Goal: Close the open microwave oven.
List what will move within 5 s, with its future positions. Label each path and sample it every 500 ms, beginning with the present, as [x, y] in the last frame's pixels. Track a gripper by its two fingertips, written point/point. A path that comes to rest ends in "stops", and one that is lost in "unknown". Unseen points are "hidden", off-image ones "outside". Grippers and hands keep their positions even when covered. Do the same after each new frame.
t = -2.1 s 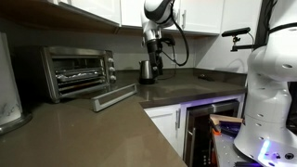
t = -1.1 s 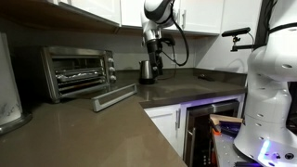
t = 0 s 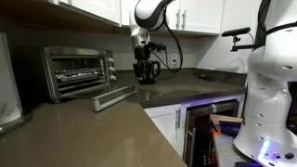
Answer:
glass oven door with silver handle: [101, 92] [101, 92] [101, 92] [101, 92] [101, 92] [101, 92] [101, 92] [101, 91] [101, 89] [100, 85] [100, 84]
gripper: [149, 83]/[142, 85] [145, 85]/[143, 86] [137, 84]/[137, 84] [132, 85]/[132, 85] [127, 86]/[127, 86] [124, 92]/[123, 92] [124, 95]/[124, 95] [124, 94]/[124, 94] [125, 88]/[124, 88] [128, 81]/[128, 81] [128, 81]/[128, 81]

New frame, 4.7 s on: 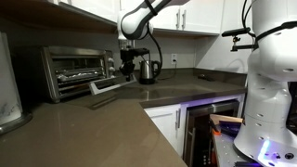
glass oven door with silver handle: [100, 84] [100, 84] [99, 83] [99, 82] [98, 79] [97, 77] [96, 76] [96, 76] [95, 75] stops
gripper: [128, 81]/[128, 81] [128, 81]/[128, 81] [128, 79]/[128, 79] [126, 76]/[126, 76] [125, 73]/[125, 73] [124, 70]/[124, 70] [124, 69]/[124, 69] [123, 67]/[123, 67] [122, 65]/[122, 65] [121, 64]/[121, 64] [119, 63]/[119, 63]

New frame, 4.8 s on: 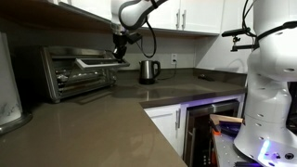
glass oven door with silver handle: [94, 74] [93, 73] [92, 72] [90, 72] [90, 71] [90, 71] [90, 71] [89, 71] [88, 71] [83, 70] [83, 70]
gripper: [120, 64]/[120, 64] [118, 62]/[118, 62] [117, 59]/[117, 59] [115, 55]/[115, 55] [113, 51]/[113, 51] [115, 53]/[115, 53] [117, 54]/[117, 54] [116, 57]/[116, 57] [113, 58]/[113, 58] [113, 56]/[113, 56] [120, 61]/[120, 61]

